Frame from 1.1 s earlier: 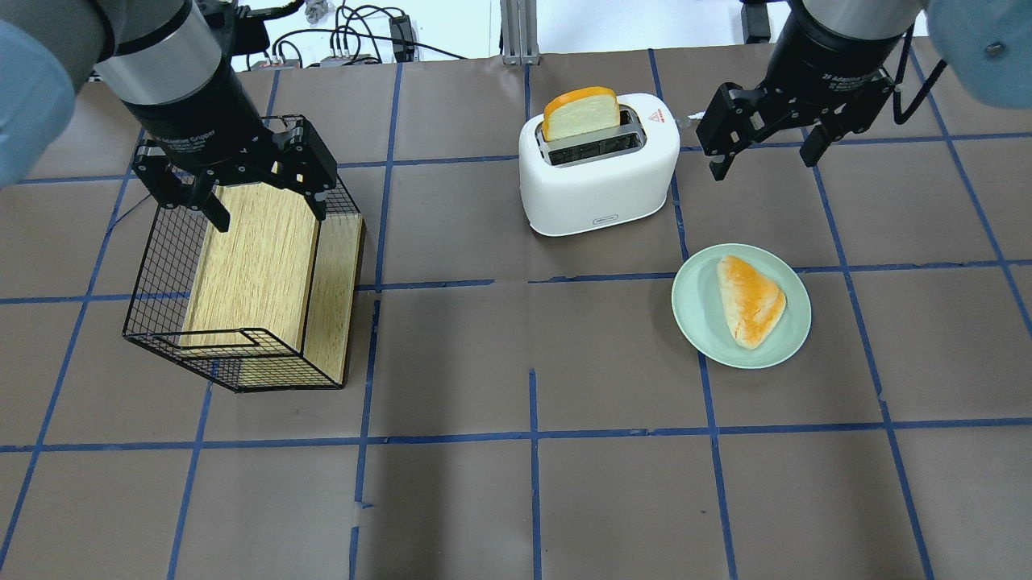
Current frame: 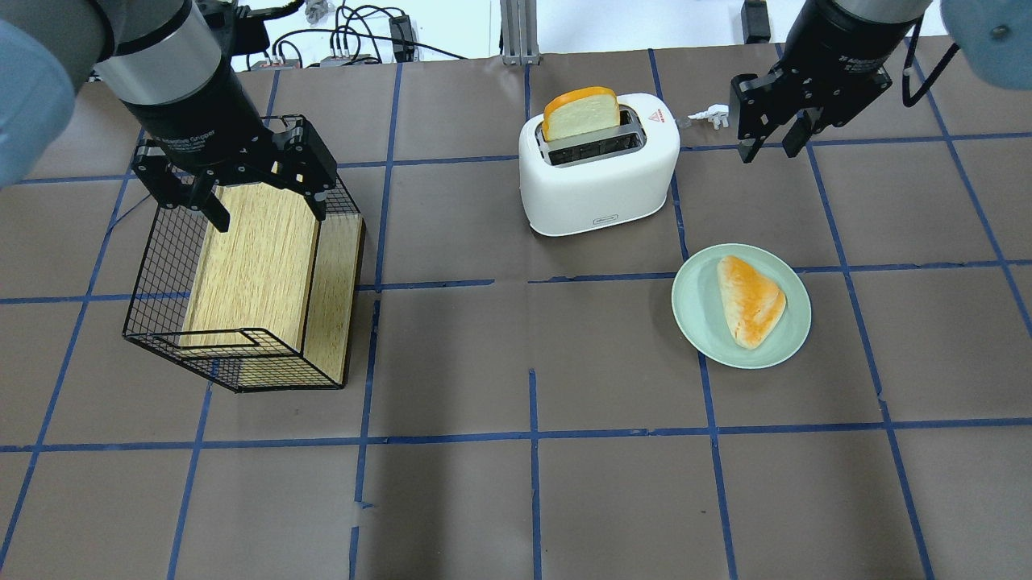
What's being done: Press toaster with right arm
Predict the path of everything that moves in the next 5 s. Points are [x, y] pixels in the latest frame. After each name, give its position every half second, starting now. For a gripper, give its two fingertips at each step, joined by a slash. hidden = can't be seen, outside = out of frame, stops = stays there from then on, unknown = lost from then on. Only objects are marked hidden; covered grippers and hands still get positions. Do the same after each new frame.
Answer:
robot's right gripper: [738, 156]/[790, 149] [735, 121]/[735, 121] [711, 95]/[711, 95] [706, 102]/[706, 102] [695, 105]/[695, 105] [688, 115]/[689, 115] [686, 121]/[686, 121] [683, 129]/[683, 129] [681, 137]/[681, 137] [679, 142]/[679, 142] [690, 116]/[691, 116]

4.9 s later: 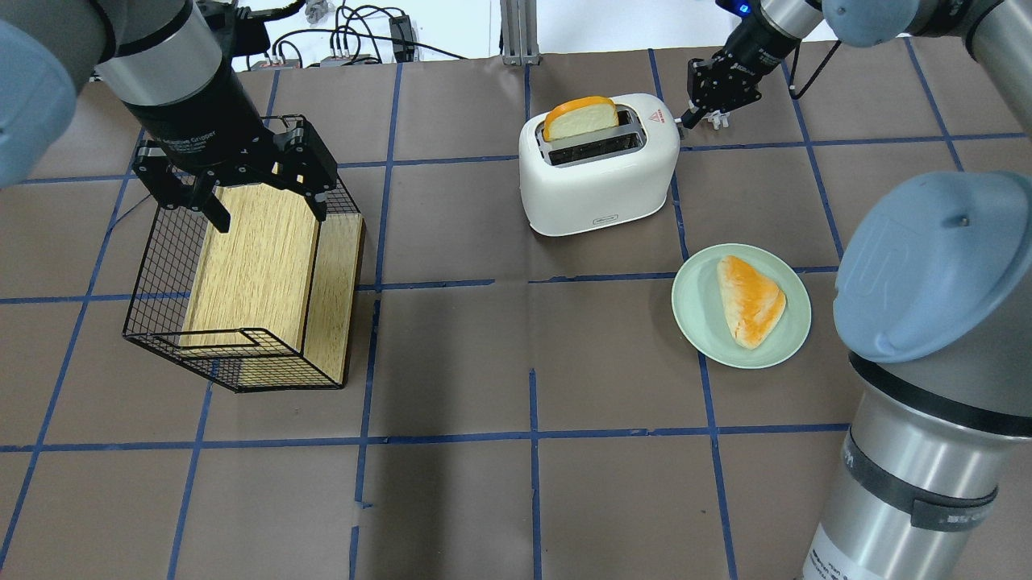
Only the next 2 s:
robot's right gripper: [686, 125]/[686, 125] [703, 85]/[726, 82] [701, 75]/[765, 53] [713, 152]/[783, 129] [739, 167]/[816, 142]

